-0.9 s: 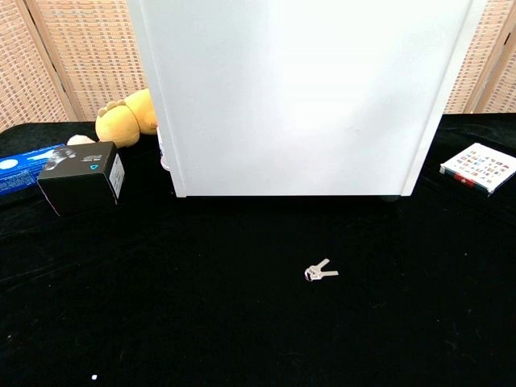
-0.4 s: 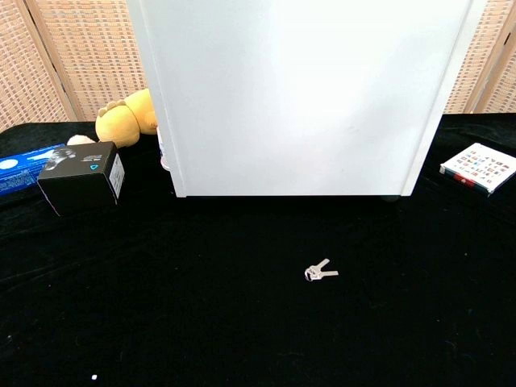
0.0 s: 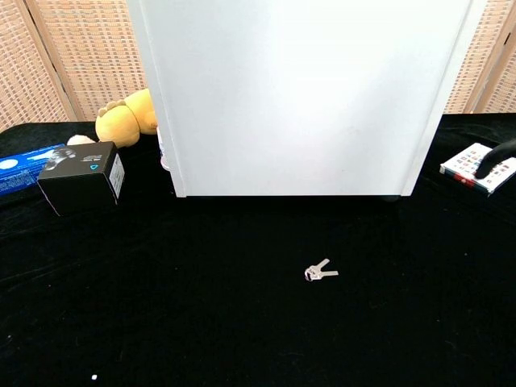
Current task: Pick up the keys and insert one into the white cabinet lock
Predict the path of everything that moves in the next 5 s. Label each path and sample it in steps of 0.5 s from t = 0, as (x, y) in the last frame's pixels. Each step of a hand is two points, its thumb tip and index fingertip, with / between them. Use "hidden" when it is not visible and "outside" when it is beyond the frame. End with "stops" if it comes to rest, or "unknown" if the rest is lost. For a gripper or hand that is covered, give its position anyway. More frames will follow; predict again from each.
silver keys on a ring: (319, 272) (319, 272) (319, 272) (319, 272) (318, 271) (318, 270) (318, 269) (313, 267) (316, 240) (327, 165) (322, 19)
right robot hand: (514, 208)/(479, 176) (355, 279)/(327, 260) (312, 287)/(295, 275) (304, 275)/(294, 268) (306, 277)/(298, 271) (308, 275)/(303, 270) (310, 273)/(306, 268) (311, 263)/(307, 260) (318, 235)/(313, 231) (334, 147)/(328, 144) (328, 1)/(322, 0)

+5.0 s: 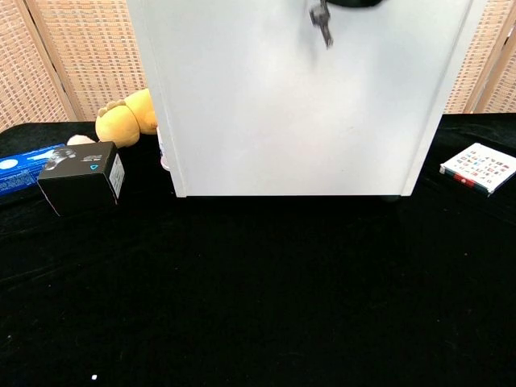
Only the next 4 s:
silver keys on a ring: (322, 19) (308, 13) (301, 6) (304, 3) (310, 2) (314, 0) (310, 14) stops

